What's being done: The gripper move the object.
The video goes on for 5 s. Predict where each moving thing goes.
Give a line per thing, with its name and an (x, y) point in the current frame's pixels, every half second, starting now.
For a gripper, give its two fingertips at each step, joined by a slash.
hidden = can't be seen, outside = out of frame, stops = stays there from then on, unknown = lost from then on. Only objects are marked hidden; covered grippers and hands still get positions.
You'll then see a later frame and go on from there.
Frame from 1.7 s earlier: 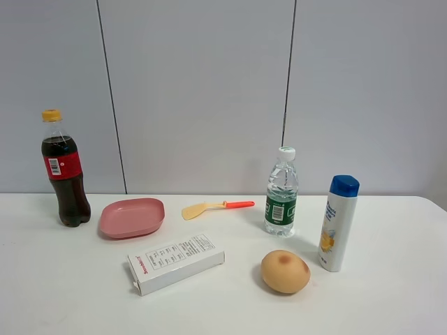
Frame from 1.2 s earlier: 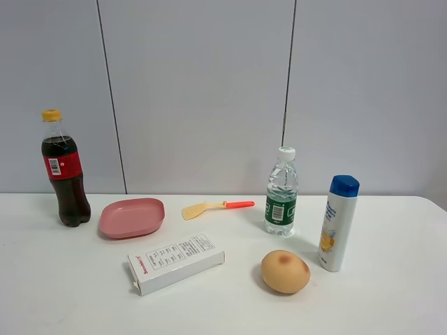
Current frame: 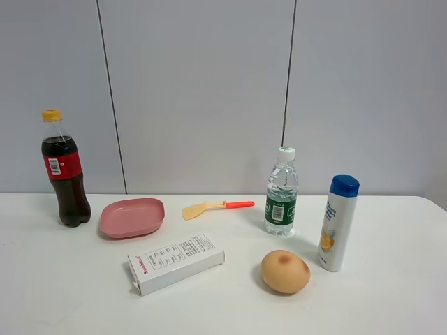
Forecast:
black robot gripper: outside outside outside (379, 142)/(446, 137) (351, 160)/(414, 154) (326, 189)/(384, 182) (311, 211)/(365, 205) (306, 210)/(357, 204) (306, 220)/(356, 213) (313, 220)/(350, 214) (320, 220)/(347, 215)

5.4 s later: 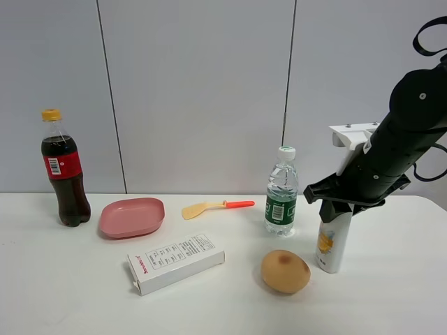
white shampoo bottle with blue cap: (337, 224) (355, 174) (228, 107) (102, 142) (61, 207) (61, 226) (69, 247) (68, 250) stops
black robot gripper: (325, 221)/(347, 216) (343, 169)/(370, 163) (213, 95)/(245, 85) (83, 132)/(114, 119) (42, 205)/(70, 188) (43, 227)/(69, 209) (52, 251)/(75, 232) (50, 257)/(77, 234) (43, 259)/(78, 233) (20, 198)/(73, 171) (4, 152)/(69, 126)

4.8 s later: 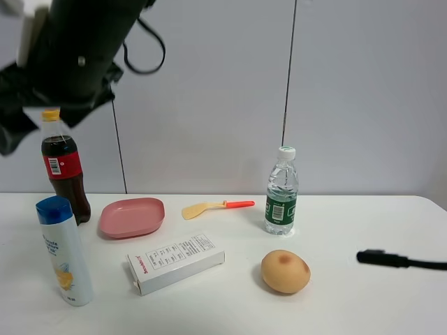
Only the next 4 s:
black robot gripper: (4, 152)/(69, 126) outside outside (298, 137)/(446, 133) outside outside outside outside outside

